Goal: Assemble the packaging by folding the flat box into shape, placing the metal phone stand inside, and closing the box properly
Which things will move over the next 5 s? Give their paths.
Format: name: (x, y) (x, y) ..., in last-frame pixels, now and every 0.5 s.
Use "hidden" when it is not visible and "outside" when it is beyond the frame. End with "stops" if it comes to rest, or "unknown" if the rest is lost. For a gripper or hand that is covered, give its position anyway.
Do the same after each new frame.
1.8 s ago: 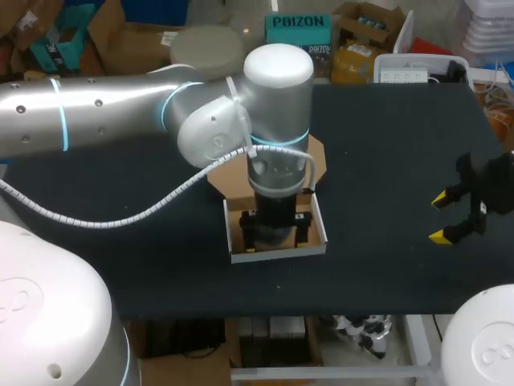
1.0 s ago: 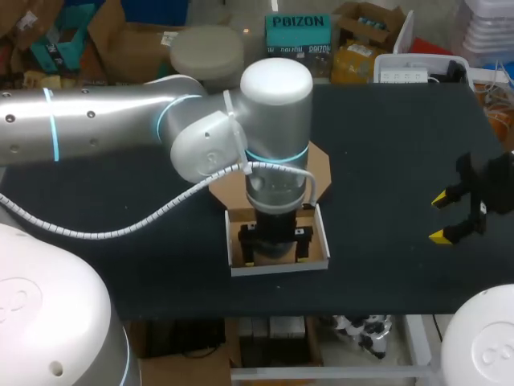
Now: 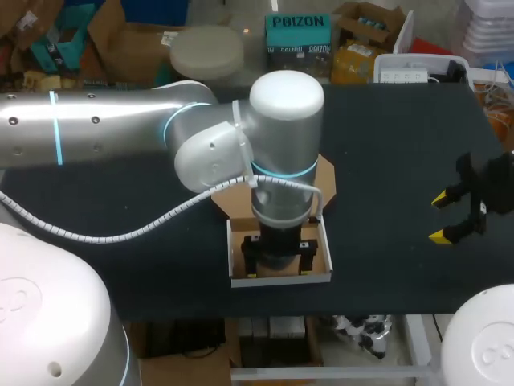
robot's left gripper: (276, 273) (278, 264) (275, 243) (252, 223) (240, 216) (241, 206) (206, 176) (199, 174) (192, 167) (196, 170) (207, 174)
robot's right gripper: (438, 218) (438, 218) (438, 218) (438, 218) (438, 218) (439, 218) (438, 218) (438, 218) (438, 218) (435, 215) (424, 199)

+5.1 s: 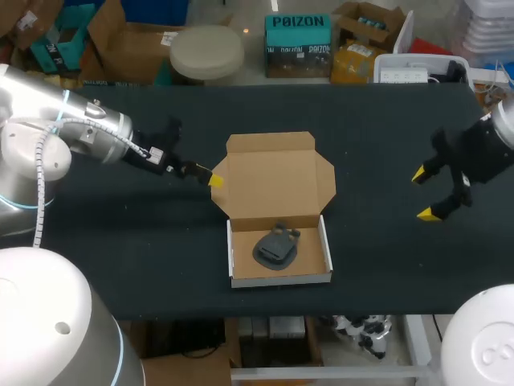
white cardboard box: (275, 208) (275, 208) (275, 207) (276, 207) (276, 207) (276, 207) (277, 208) (276, 208) (276, 209) (277, 213) (279, 218)
robot's left gripper: (208, 176) (220, 180) (228, 184) (231, 188) (232, 189) (233, 187) (233, 189) (232, 190) (231, 190) (232, 193) (234, 196)
robot's right gripper: (423, 196) (412, 179) (399, 168) (395, 165) (393, 165) (391, 164) (390, 163) (388, 160) (381, 157) (377, 156) (374, 155)

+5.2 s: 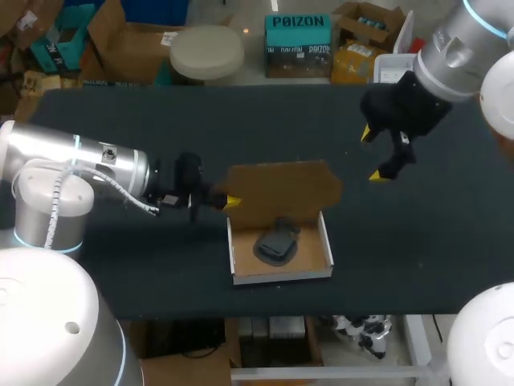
robot's right gripper: (373, 155) (367, 152) (346, 132) (311, 124) (291, 133) (286, 145) (279, 155) (278, 164) (278, 169) (278, 173) (277, 175)

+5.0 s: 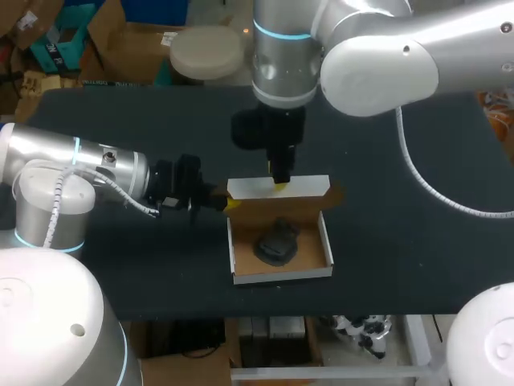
white cardboard box: (279, 227) (280, 226) (280, 225) (280, 225) (280, 226) (280, 232) (282, 242) (283, 245) stops
robot's left gripper: (234, 199) (234, 198) (233, 199) (234, 199) (234, 199) (236, 202) (235, 216) (238, 221) (238, 222) (238, 227) (240, 231)
robot's right gripper: (277, 175) (274, 175) (272, 173) (279, 147) (291, 131) (309, 136) (320, 143) (322, 144) (324, 146) (337, 171) (343, 175)

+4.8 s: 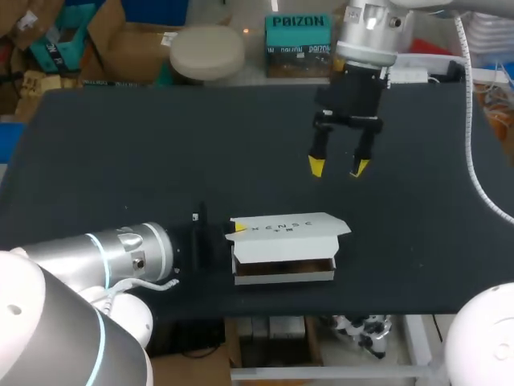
robot's left gripper: (239, 230) (240, 233) (241, 232) (241, 232) (240, 232) (240, 234) (238, 235) (227, 244) (208, 259) (190, 258) (184, 253)
robot's right gripper: (340, 170) (347, 185) (346, 197) (341, 212) (341, 223) (340, 227) (340, 227) (340, 228) (337, 229) stops

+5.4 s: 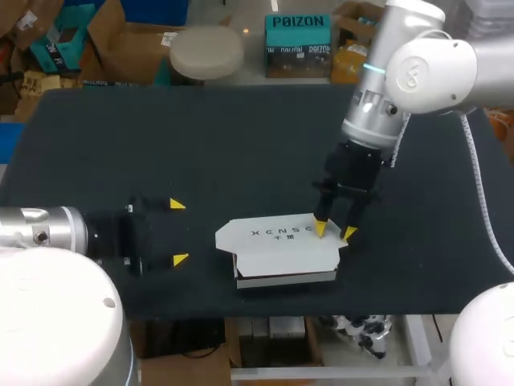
robot's left gripper: (179, 232) (174, 204) (174, 195) (179, 190) (182, 188) (191, 190) (200, 185) (216, 203) (223, 219) (227, 228) (228, 236)
robot's right gripper: (335, 233) (336, 234) (337, 235) (338, 235) (337, 236) (338, 238) (337, 238) (338, 238) (339, 240) stops

